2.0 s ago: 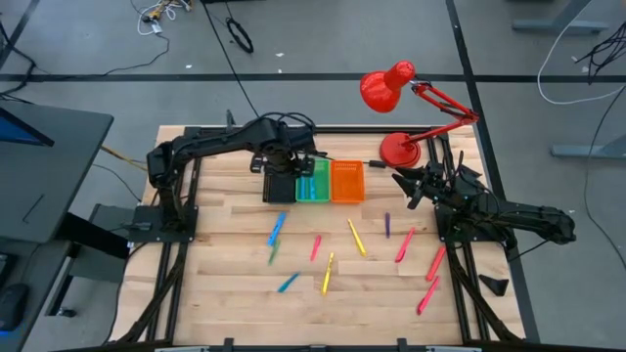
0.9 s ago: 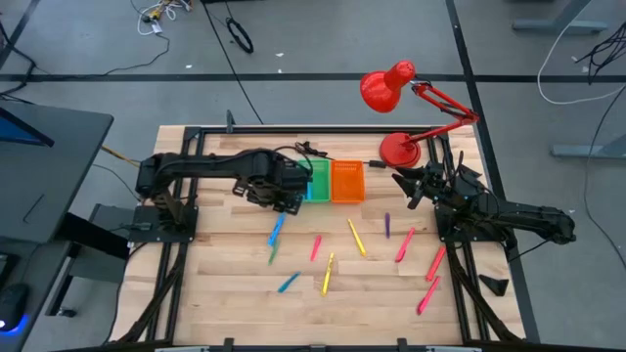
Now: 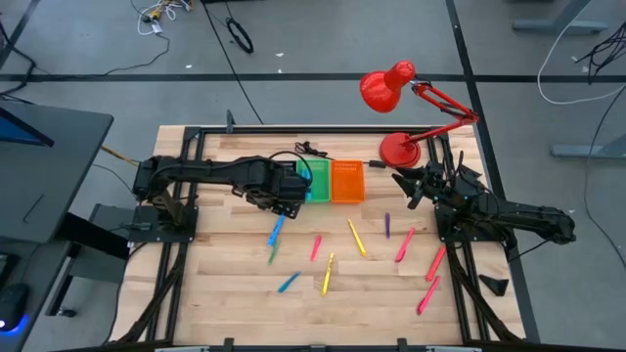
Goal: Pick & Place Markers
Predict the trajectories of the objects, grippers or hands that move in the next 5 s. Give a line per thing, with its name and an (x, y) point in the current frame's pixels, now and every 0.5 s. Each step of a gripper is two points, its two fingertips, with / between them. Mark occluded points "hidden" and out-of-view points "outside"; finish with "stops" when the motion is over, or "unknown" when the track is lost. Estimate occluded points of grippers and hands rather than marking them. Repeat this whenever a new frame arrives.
blue marker: (277, 229) (277, 229) (277, 229) (277, 229) (277, 229) (277, 229) (281, 230) (281, 231) (280, 228) (280, 224) (283, 218)
robot's left gripper: (265, 201)/(275, 205) (268, 208)/(278, 213) (269, 218)/(278, 221) (276, 223)/(285, 227) (273, 226)/(282, 229) (277, 226)/(281, 228) (281, 227)/(286, 229) (282, 227)/(285, 228) (282, 224)/(285, 225) (278, 220)/(281, 221) (282, 214)/(285, 215)

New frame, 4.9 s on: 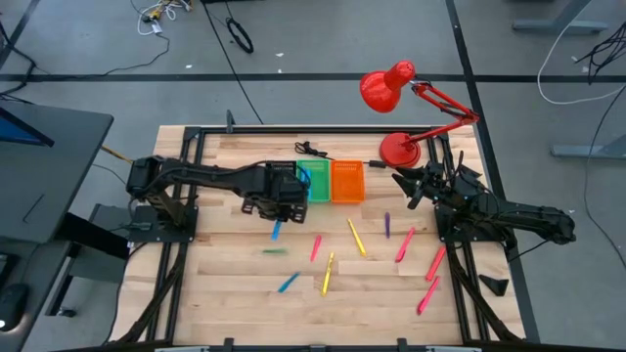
blue marker: (280, 222) (296, 200) (309, 180) (312, 175) (314, 181) (316, 182) (320, 182) (323, 183) hidden hidden hidden
robot's left gripper: (279, 218)/(282, 218) (289, 199)/(292, 199) (310, 176)/(313, 176) (313, 169)/(315, 169) (313, 178)/(315, 178) (312, 180)/(320, 179) (312, 179)/(321, 179) (316, 173)/(324, 178) (326, 188)/(328, 197) (342, 194)/(340, 205) (328, 190)/(327, 202)

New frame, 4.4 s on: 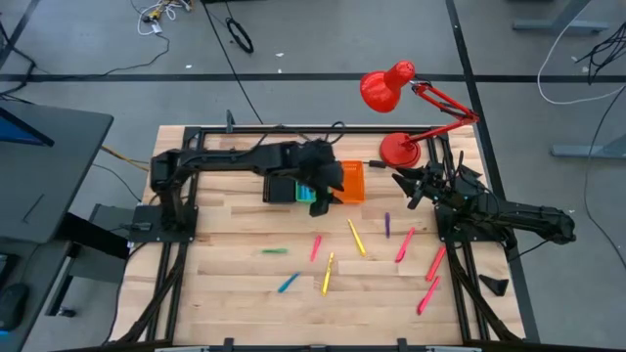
robot's left gripper: (343, 193)/(342, 203) (332, 190)/(331, 202) (311, 193)/(310, 206) (303, 188)/(302, 201) stops
robot's right gripper: (392, 174)/(395, 168) (392, 174)/(395, 168) (392, 175)/(395, 169) (392, 175)/(395, 169) (392, 175)/(395, 168) (392, 179)/(394, 172) (399, 173)/(402, 164) (406, 208)/(406, 198) (435, 225)/(429, 215) (448, 239)/(439, 230) (452, 254)/(442, 246)

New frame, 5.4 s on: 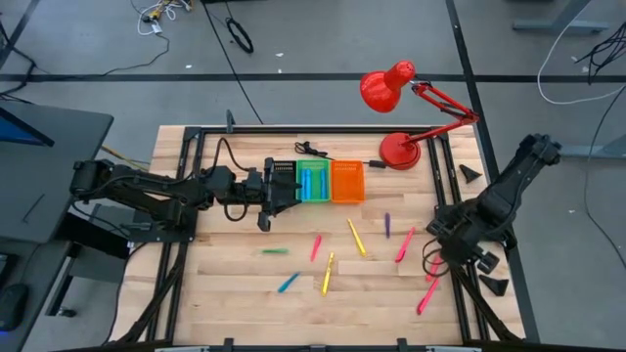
coral red marker: (435, 263) (435, 263) hidden hidden hidden hidden hidden hidden hidden hidden (334, 197)
robot's right gripper: (456, 264)/(445, 256) (452, 266)/(441, 258) (447, 271)/(438, 264) (443, 271)/(435, 263) (437, 274)/(429, 266) (433, 270)/(431, 268) (426, 273)/(423, 270) (415, 275)/(413, 272) (389, 257)/(387, 254) (364, 234)/(363, 231) (331, 202)/(331, 198)

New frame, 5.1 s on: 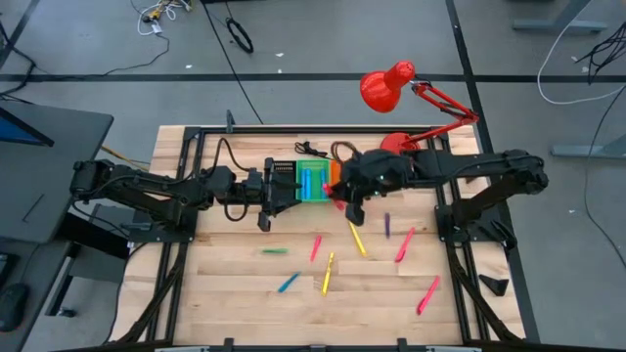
coral red marker: (334, 197) (321, 187) (311, 180) (310, 181) (310, 181) (304, 168) (295, 158) (282, 172) (282, 178) (301, 173) (311, 173)
robot's left gripper: (303, 187)/(303, 201) (304, 184)/(303, 196) (309, 174)/(309, 187) (315, 176)/(316, 188) (319, 183)/(319, 186) (316, 167)/(317, 169) (299, 164)/(301, 164) (279, 189)/(281, 188) (285, 180)/(288, 180) (306, 175)/(309, 175) (311, 182)/(314, 182)
robot's right gripper: (328, 196)/(328, 192) (312, 179)/(312, 176) (308, 178)/(308, 174) (307, 177)/(308, 174) (307, 178)/(308, 173) (337, 170)/(339, 161) (349, 163)/(351, 153) stops

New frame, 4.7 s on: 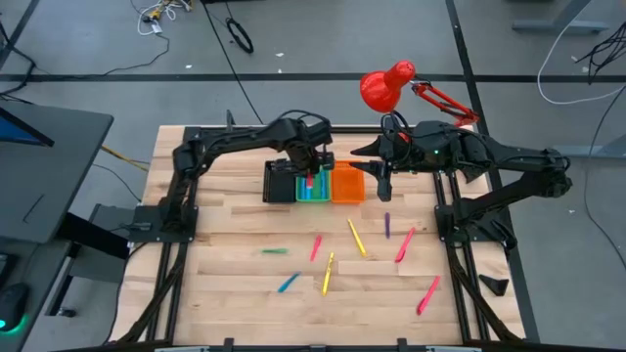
coral red marker: (309, 171) (312, 175) (315, 178) (318, 181) (319, 183) (319, 183) hidden hidden (319, 183) stops
robot's left gripper: (310, 178)/(313, 178) (315, 182)/(318, 182) (315, 184)/(318, 184) (312, 187)/(326, 185) (317, 167)/(330, 169) (315, 175)/(321, 188) (328, 205)/(325, 219) (323, 191)/(321, 207) (295, 177)/(294, 195) stops
robot's right gripper: (349, 163)/(351, 153) (349, 163)/(351, 153) (350, 164)/(351, 154) (350, 164)/(351, 154) (350, 164)/(351, 154) (350, 164)/(351, 154) (351, 166)/(352, 155) (353, 170)/(354, 161) (353, 173)/(354, 163) (367, 194)/(365, 181) (407, 212)/(396, 198)

